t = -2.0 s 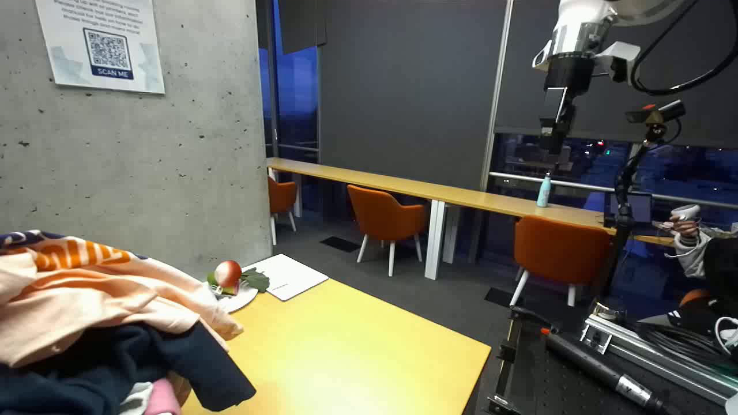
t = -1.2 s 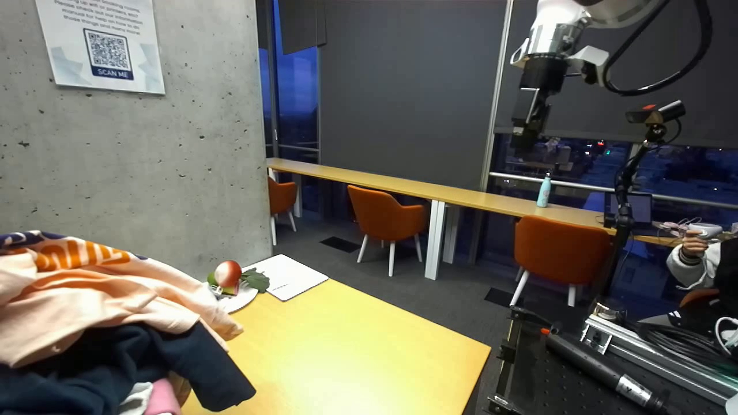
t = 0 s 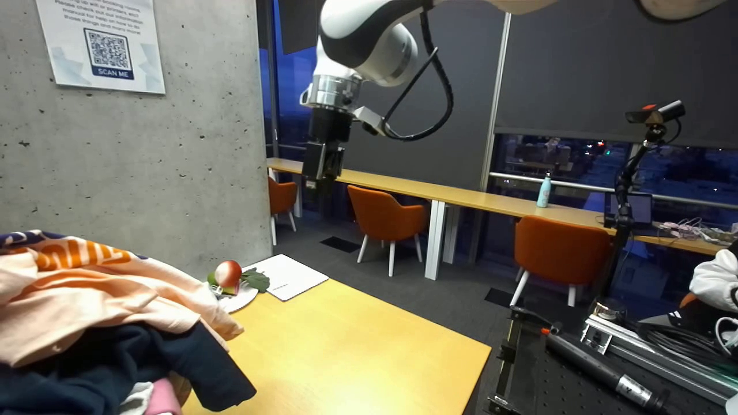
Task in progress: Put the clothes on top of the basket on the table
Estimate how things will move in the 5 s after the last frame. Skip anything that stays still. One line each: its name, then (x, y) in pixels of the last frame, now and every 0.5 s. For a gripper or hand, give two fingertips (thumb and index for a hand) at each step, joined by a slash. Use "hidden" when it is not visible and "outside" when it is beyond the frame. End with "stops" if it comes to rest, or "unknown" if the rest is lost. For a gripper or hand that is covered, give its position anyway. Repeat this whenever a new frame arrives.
peach shirt with orange print: (98, 294) (98, 294) (98, 294) (98, 294) (101, 292) (120, 274) (219, 251) (278, 270) (317, 302) (323, 311) (325, 316)
operator's hand: outside outside outside outside outside outside (721, 276)/(733, 284) (715, 280)/(729, 288) (708, 286)/(723, 294) outside outside
gripper: (325, 196)/(311, 202) (233, 224)/(216, 242) (186, 264)/(165, 293) (171, 278)/(156, 300) (165, 286)/(163, 289) (180, 251)/(179, 252) (248, 198)/(247, 199) (308, 205)/(307, 206) (326, 242)/(324, 244) (316, 226)/(306, 237) (268, 205)/(248, 220)

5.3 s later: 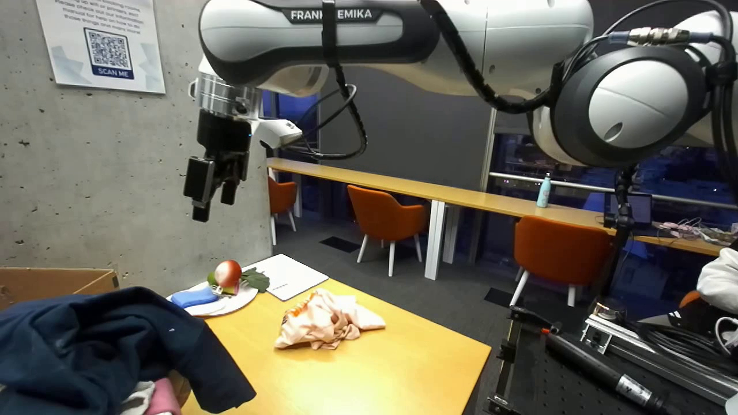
navy blue garment: (111, 354) (111, 354) (111, 354) (108, 353) (106, 352) (105, 337) (112, 316) (135, 301) (166, 297) (197, 296) (229, 294)
off-white textured towel: (90, 364) (90, 364) (90, 364) (90, 364) (90, 364) (90, 361) (87, 345) (89, 340) (93, 339) (97, 338) (101, 338)
gripper: (229, 203)/(205, 220) (161, 235)/(143, 259) (165, 288)/(163, 315) (168, 318)/(169, 350) (160, 335)/(160, 351) (161, 304)/(161, 306) (166, 258)/(166, 260) (169, 220)/(169, 222) (205, 154)/(204, 156) (239, 144)/(238, 145) (243, 194)/(242, 195)

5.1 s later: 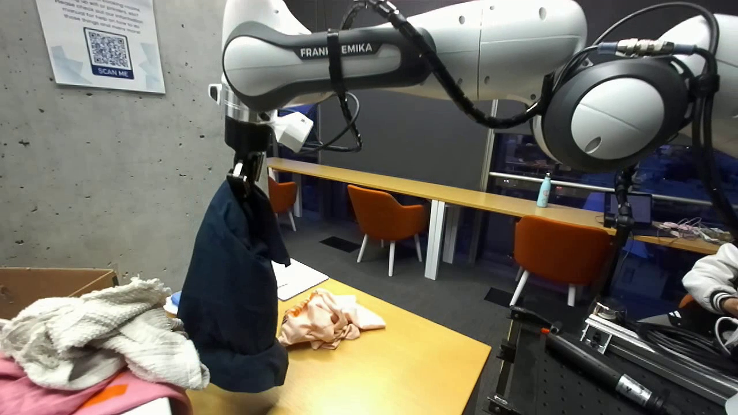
navy blue garment: (233, 294) (254, 335) (269, 363) (273, 375) stops
operator's hand: (733, 301)/(737, 309) (730, 319)/(735, 328) (730, 315)/(736, 324) (704, 289)/(705, 296) (659, 255)/(652, 262) (652, 248)/(643, 256) (659, 254)/(652, 263) (669, 262)/(663, 268) (678, 267)/(670, 272) (680, 267)/(672, 273) (683, 261)/(675, 267)
gripper: (245, 202)/(244, 204) (264, 265)/(263, 267) (281, 291)/(279, 297) (280, 267)/(271, 285) (285, 249)/(272, 270) (260, 249)/(238, 272) (215, 236)/(175, 257) (158, 236)/(105, 257) (97, 262)/(22, 286) (96, 307)/(19, 339) (76, 324)/(38, 342)

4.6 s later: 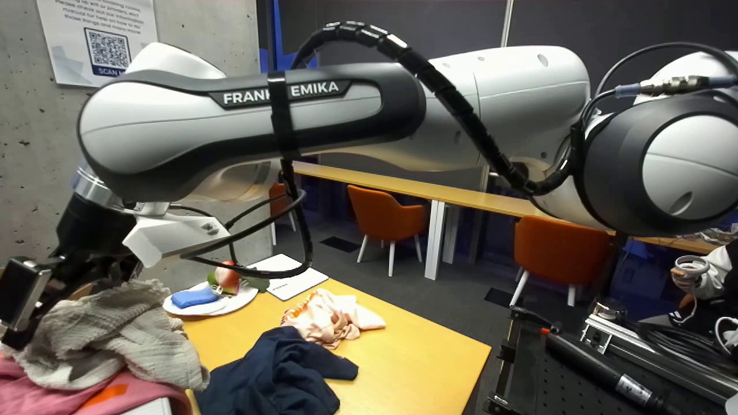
off-white textured towel: (104, 339) (109, 339) (106, 319) (114, 282) (146, 245) (178, 250) (185, 271) (206, 284) (268, 308) (302, 343) (307, 382)
operator's hand: (680, 267)/(672, 273) (684, 259)/(675, 266) (684, 248)/(676, 255) (674, 233)/(665, 239) (672, 224)/(662, 230) (670, 222)/(660, 229) (663, 219)/(654, 225) (651, 221)/(641, 227) (643, 230)/(634, 234) (646, 241)/(637, 246) (653, 256)/(644, 261)
gripper: (95, 311)/(23, 342) (70, 325)/(41, 338) (46, 285)/(40, 287) (57, 211)/(52, 212) (106, 149)/(102, 150) (152, 150)/(148, 151) (155, 186)/(150, 187) (188, 168)/(183, 169) (266, 204)/(262, 206) (298, 253)/(295, 255) (310, 328)/(307, 331)

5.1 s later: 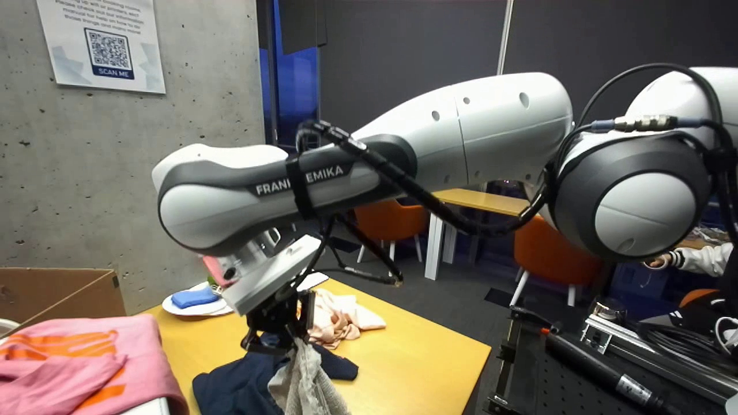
off-white textured towel: (308, 392) (319, 412) hidden (319, 412) stops
operator's hand: (655, 259)/(646, 265) outside outside (649, 231)/(640, 237) (654, 235)/(645, 241) (662, 250)/(654, 256) (670, 260)/(662, 266) (678, 265)/(670, 270) (683, 267)/(673, 274) stops
gripper: (309, 353)/(307, 356) outside (319, 408)/outside (303, 338)/(266, 368) (286, 256)/(247, 278) (222, 214)/(171, 234) (160, 265)/(103, 294) (103, 269)/(34, 301) (63, 316)/outside (87, 355)/(11, 405) (84, 375)/outside

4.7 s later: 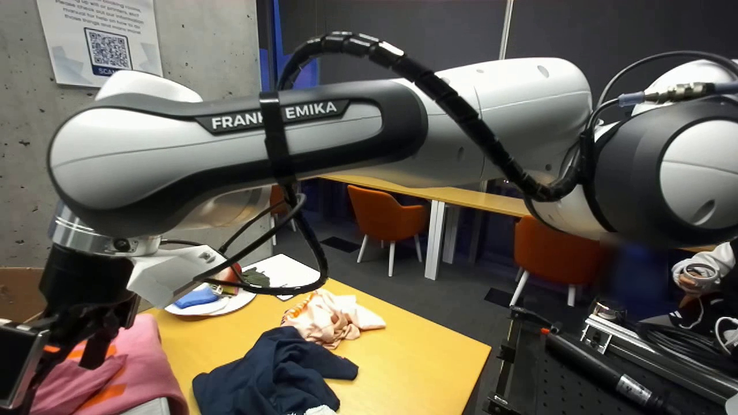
pink shirt with orange print: (84, 369) (85, 367) (87, 366) (88, 360) (94, 301) (98, 277) (135, 304) (196, 328) (252, 338) (307, 348) (335, 378)
operator's hand: (688, 271)/(678, 278) (686, 261)/(676, 268) (684, 251)/(675, 259) (683, 241)/(673, 249) (681, 224)/(672, 232) (680, 213)/(671, 219) (669, 213)/(660, 218) (655, 222)/(645, 227) (644, 236)/(635, 240) (633, 251)/(625, 254) outside
gripper: (94, 366)/outside (75, 382)/(37, 413) (51, 385)/(45, 389) (47, 336)/(41, 339) (93, 220)/(88, 222) (116, 161)/(110, 162) (130, 182)/(121, 185) (252, 209)/(245, 214) (298, 233)/(291, 238) (319, 268)/(315, 272) (337, 326)/(334, 330)

